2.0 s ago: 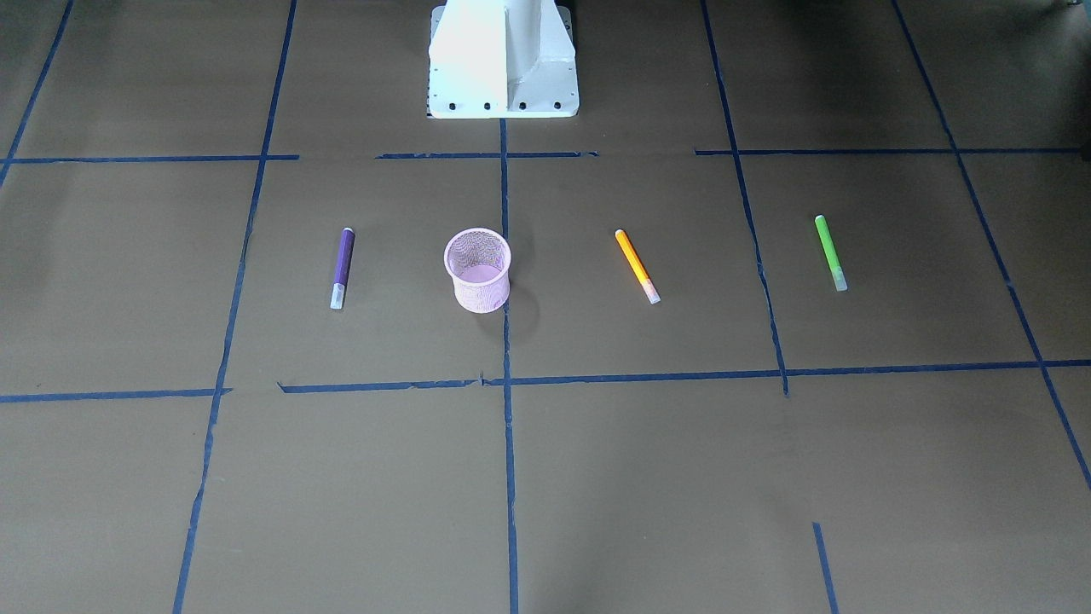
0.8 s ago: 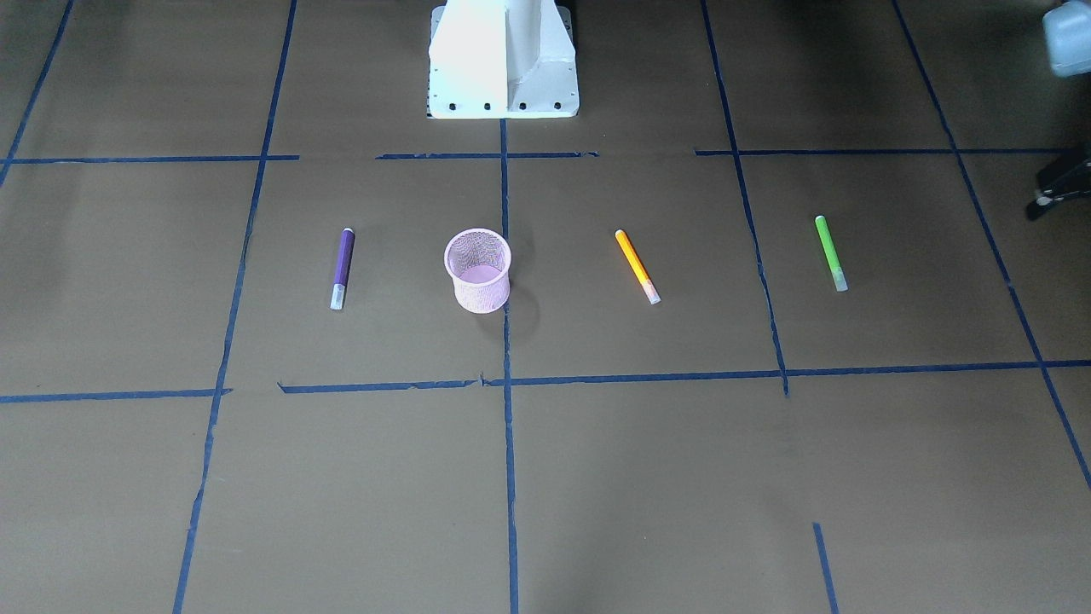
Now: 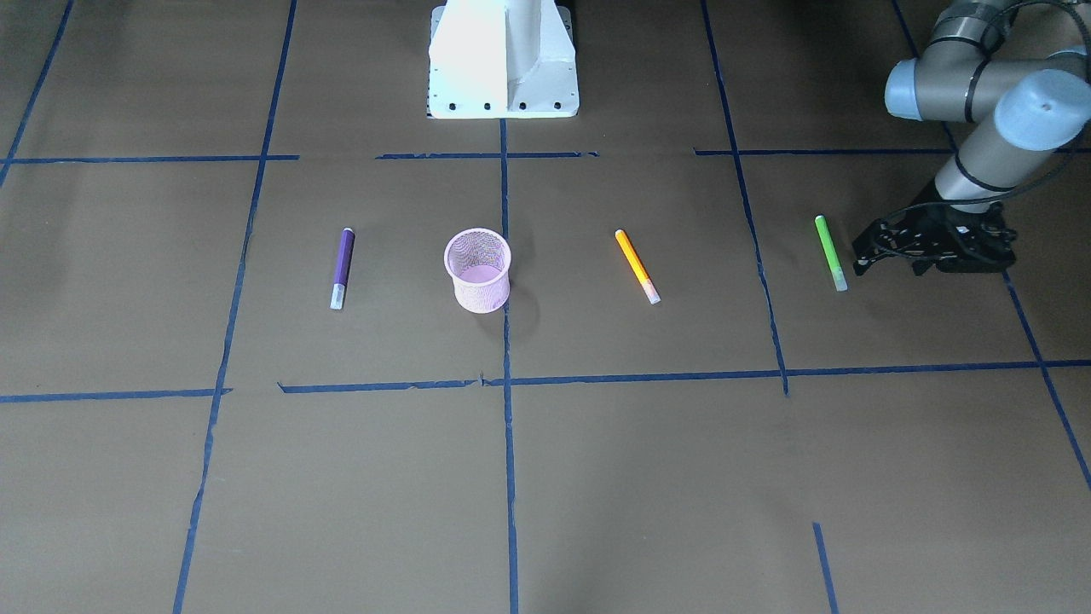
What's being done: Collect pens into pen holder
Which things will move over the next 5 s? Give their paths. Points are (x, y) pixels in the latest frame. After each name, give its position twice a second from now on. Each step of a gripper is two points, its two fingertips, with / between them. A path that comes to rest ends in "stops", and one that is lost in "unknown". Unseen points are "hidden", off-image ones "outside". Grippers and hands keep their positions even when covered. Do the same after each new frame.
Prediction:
green pen: (830, 252) (830, 252) (830, 252) (828, 254) (821, 257) (815, 261) (719, 258) (624, 255) (528, 252) (494, 252) (482, 259)
robot's left gripper: (912, 272)/(857, 272) (864, 266)/(813, 266) (844, 263)/(808, 262) (840, 265)/(818, 264) (839, 270)/(830, 270) (822, 272)/(812, 270) (732, 281)/(720, 277) (616, 273)/(603, 270) (526, 262)/(514, 261) (492, 261)/(480, 260) (493, 259)/(467, 258)

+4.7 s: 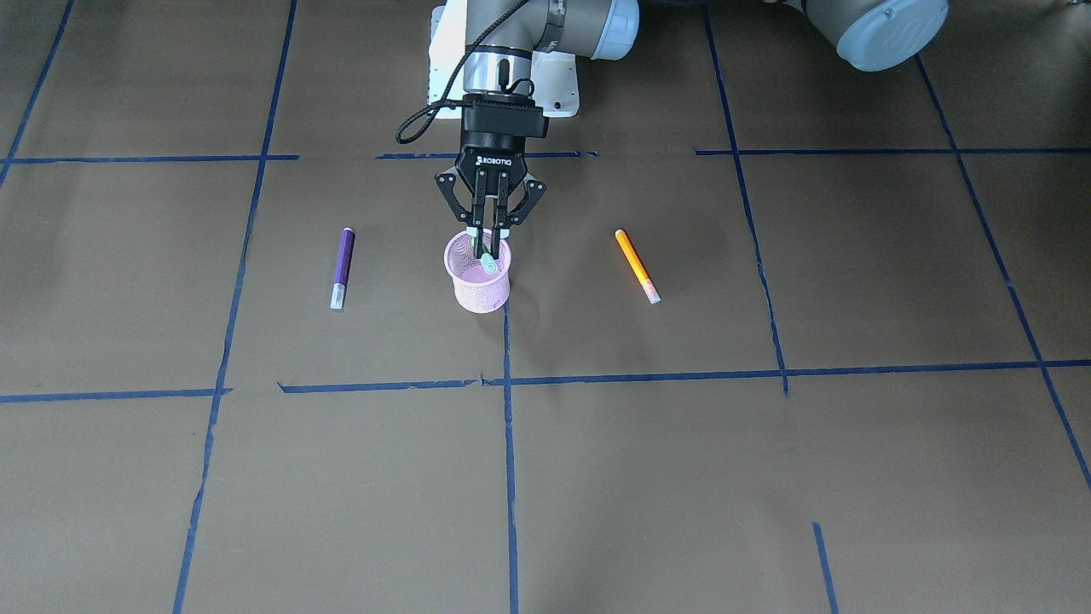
robot's left gripper: (490, 261)/(478, 260) (503, 253)/(451, 250) (506, 230)/(436, 220) (593, 212)/(524, 201) (692, 218)/(623, 198) (716, 221)/(648, 200) stops

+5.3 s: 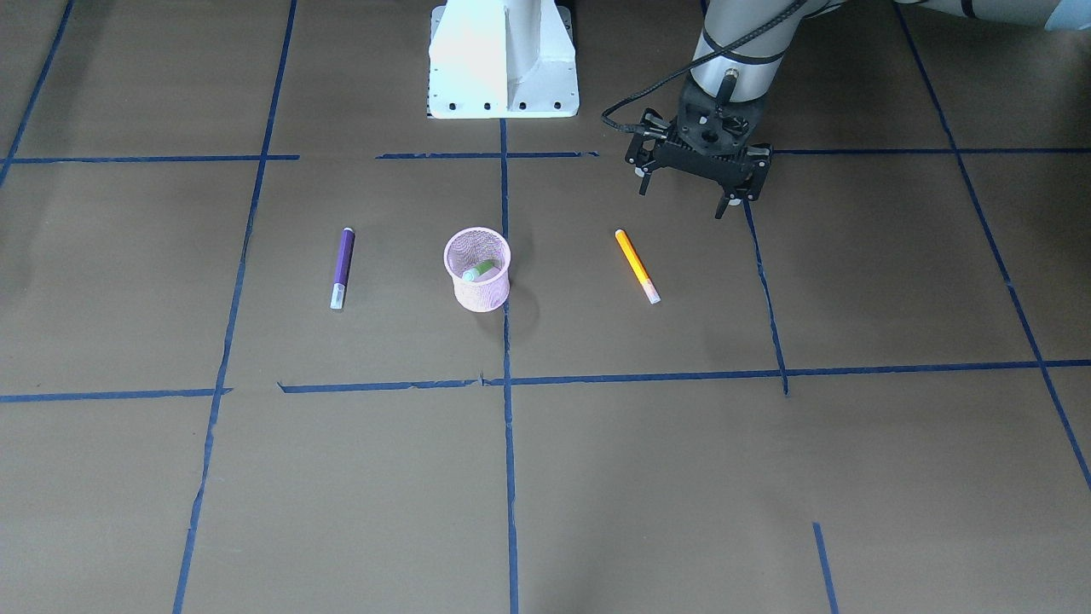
yellow pen: hidden hidden (10, 298) (186, 287) (361, 277) (431, 270) (449, 265) (467, 261) (473, 270) stops
robot's left gripper: (714, 215)/(645, 193) (720, 218)/(651, 198) (770, 229)/(699, 212) (792, 228)/(721, 209) (792, 232)/(721, 214) (788, 237)/(718, 219) (787, 237)/(717, 220) (787, 237)/(716, 220) (785, 237)/(715, 220) (754, 236)/(685, 227) (710, 246)/(647, 249)
robot's right gripper: outside outside (53, 322)/(38, 327) (265, 330)/(251, 334) (407, 287)/(394, 290) (438, 268)/(426, 270) (456, 267)/(444, 269) (472, 259)/(459, 261) (495, 249)/(451, 256) (467, 244)/(398, 247) (382, 250)/(307, 249)

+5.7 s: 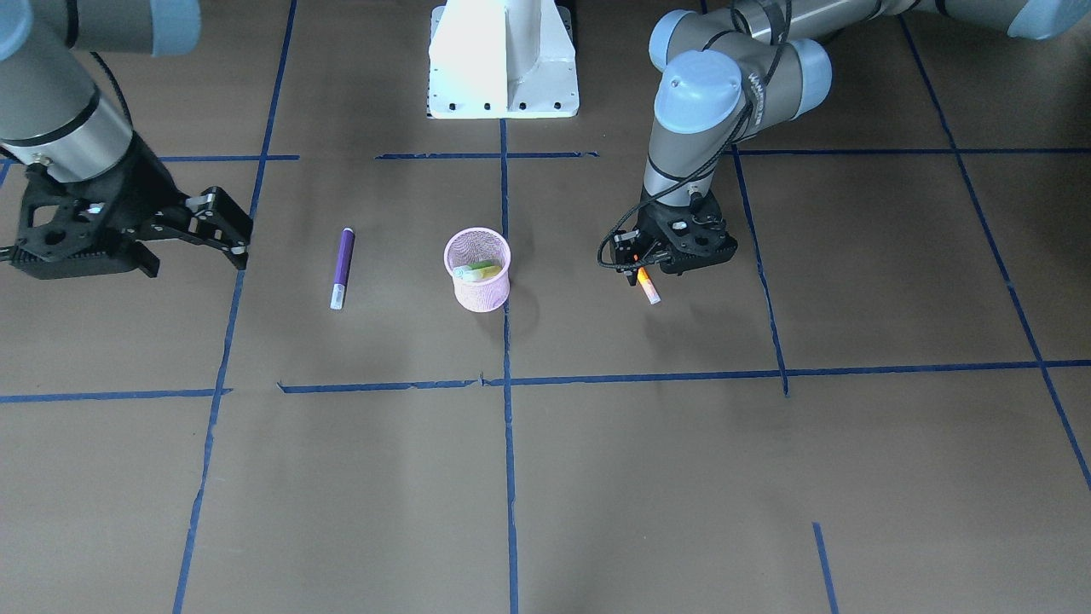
orange pen: (638, 266) (638, 266) (623, 269) (601, 272) (580, 276) (506, 247) (461, 224) (477, 242) (493, 259) stops
robot's left gripper: (669, 277)/(629, 286) (661, 276)/(627, 284) (649, 279)/(635, 282) (640, 280)/(630, 282) (587, 292)/(574, 291) (501, 260)/(488, 255) (453, 234)/(440, 228) (485, 250)/(472, 247) (499, 271)/(487, 269) (496, 265)/(483, 263) (507, 253)/(458, 242)

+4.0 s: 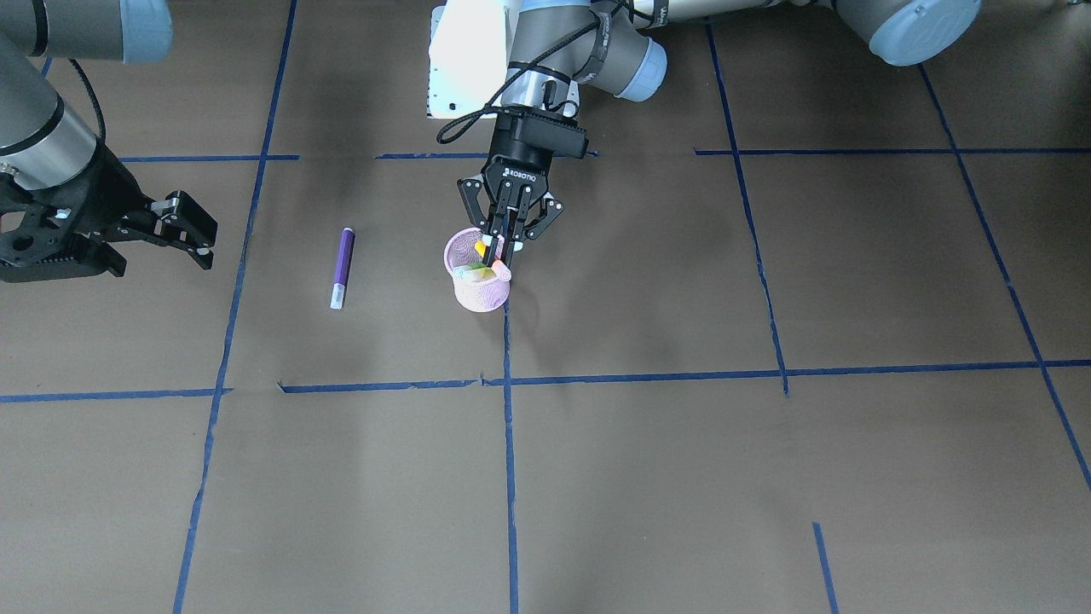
robot's left gripper: (499, 271)/(487, 269) (496, 265)/(483, 263) (507, 253)/(458, 242) (520, 240)/(454, 222) (596, 244)/(532, 236) (660, 245)/(595, 239) stops
robot's right gripper: (205, 265)/(122, 273) (205, 265)/(123, 273) (208, 264)/(126, 273) (220, 261)/(139, 269) (266, 257)/(190, 261) (330, 254)/(262, 251) (356, 282)/(302, 279) (357, 294)/(320, 292) (352, 294)/(327, 293) (350, 290)/(339, 290) (348, 292)/(336, 292)

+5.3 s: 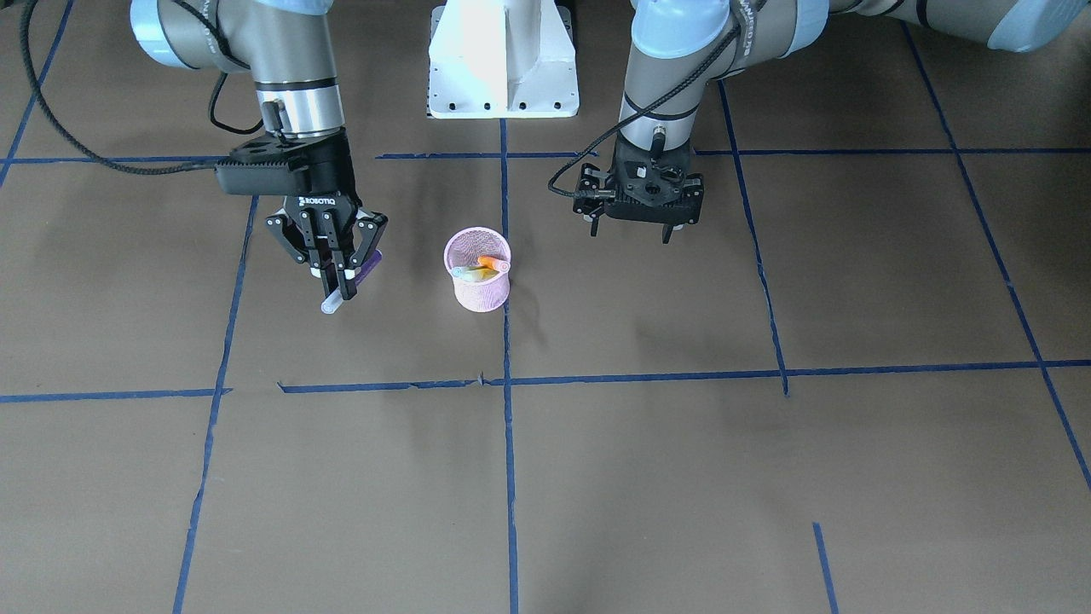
purple pen: (351, 283) (383, 275) (415, 266) (447, 258) (454, 254) (459, 257) (463, 264) stops
robot's left gripper: (661, 240)/(595, 233) (660, 242)/(595, 235) (660, 242)/(595, 236) (658, 243)/(593, 236) (656, 242)/(592, 235) (656, 242)/(591, 235) (656, 243)/(591, 235) (670, 248)/(604, 240) (773, 272)/(703, 257) (938, 288)/(862, 266) outside/(1029, 251)
robot's right gripper: (348, 298)/(335, 298) (390, 278)/(377, 277) (420, 265)/(407, 264) (443, 266)/(430, 266) (452, 261)/(440, 260) (465, 254)/(436, 253) (478, 245)/(415, 239) (432, 225)/(365, 211) (316, 234)/(237, 231) (41, 245)/outside outside

